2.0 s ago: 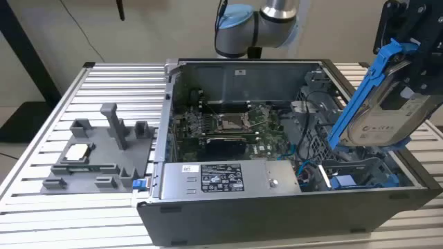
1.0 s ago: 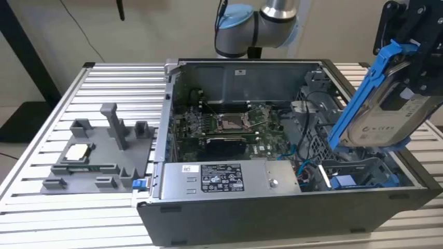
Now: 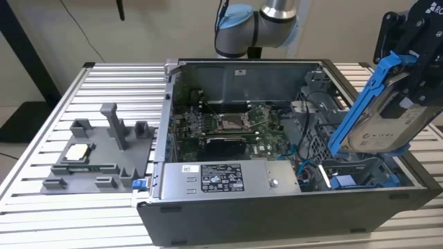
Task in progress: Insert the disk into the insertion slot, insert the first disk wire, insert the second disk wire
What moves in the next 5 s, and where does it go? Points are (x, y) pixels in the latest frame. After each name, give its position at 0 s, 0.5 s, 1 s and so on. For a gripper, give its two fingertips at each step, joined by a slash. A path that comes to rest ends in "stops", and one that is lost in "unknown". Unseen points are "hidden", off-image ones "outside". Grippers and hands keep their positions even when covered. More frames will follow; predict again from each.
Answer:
hard drive in blue caddy: (386, 112) (385, 118) (383, 123) (381, 127) (379, 132) (376, 135) (372, 138) (371, 141) (369, 143) (368, 146) (366, 148)
gripper: (377, 104)/(388, 115) (377, 109)/(387, 121) (376, 114)/(387, 126) (375, 118)/(385, 130) (372, 123)/(382, 134) (369, 126)/(378, 137) (366, 128)/(375, 140) (365, 131)/(373, 142) (364, 133)/(372, 144) (362, 136)/(371, 147) (361, 139)/(369, 151)

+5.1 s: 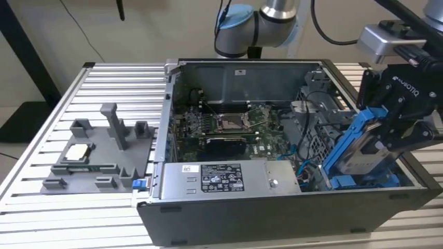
hard drive in blue caddy: (366, 149) (365, 151) (362, 155) (352, 172) (350, 180) stops
gripper: (360, 140)/(368, 151) (359, 143)/(367, 154) (358, 143)/(366, 155) (358, 142)/(367, 156) (362, 134)/(373, 150) (366, 127)/(378, 143) (369, 123)/(382, 138) stops

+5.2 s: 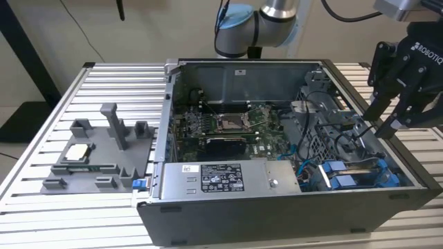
gripper: (370, 119)/(382, 134) (365, 115)/(377, 130) (359, 114)/(369, 129) (355, 117)/(366, 131) (353, 118)/(364, 133) (350, 118)/(361, 132) (346, 117)/(357, 131) (345, 116)/(355, 130) (343, 117)/(353, 131) stops

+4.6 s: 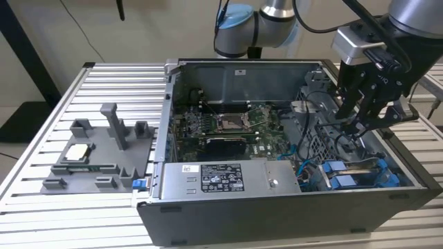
black disk cable with connector: (334, 125) (334, 125) (334, 125) (334, 125) (335, 128) (336, 131) (338, 134) (339, 138) (341, 139) (345, 139) (348, 137)
gripper: (341, 118)/(351, 132) (342, 121)/(348, 129) (344, 123)/(347, 128) (344, 123)/(347, 128) (346, 125)/(349, 129) (348, 130)/(351, 135) (350, 137)/(353, 142) (352, 143)/(355, 148) (354, 147)/(357, 152) (361, 148)/(364, 153) (369, 149)/(373, 154)

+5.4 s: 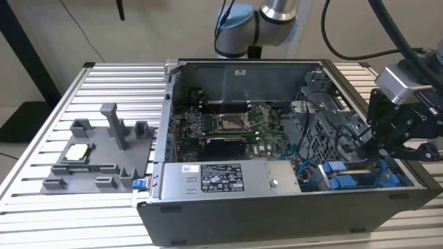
gripper: (368, 151)/(371, 156) (367, 153)/(370, 158) (366, 154)/(369, 159) (366, 155)/(369, 160) (367, 156)/(370, 161) (368, 157)/(370, 162) (368, 157)/(370, 162) (367, 158)/(369, 163) (366, 158)/(369, 163) (366, 160)/(368, 164) (365, 158)/(369, 167)

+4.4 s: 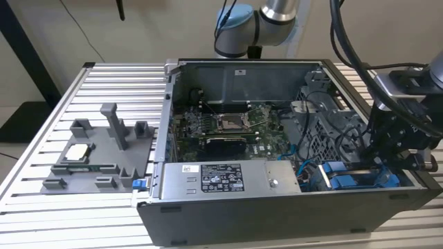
gripper: (366, 159)/(369, 164) (365, 159)/(368, 166) (369, 152)/(373, 161) (375, 144)/(380, 153) (377, 141)/(382, 150) (377, 140)/(382, 149) (377, 140)/(382, 149) (377, 137)/(382, 146) (374, 133)/(379, 142) (374, 130)/(378, 138) (376, 129)/(380, 137)

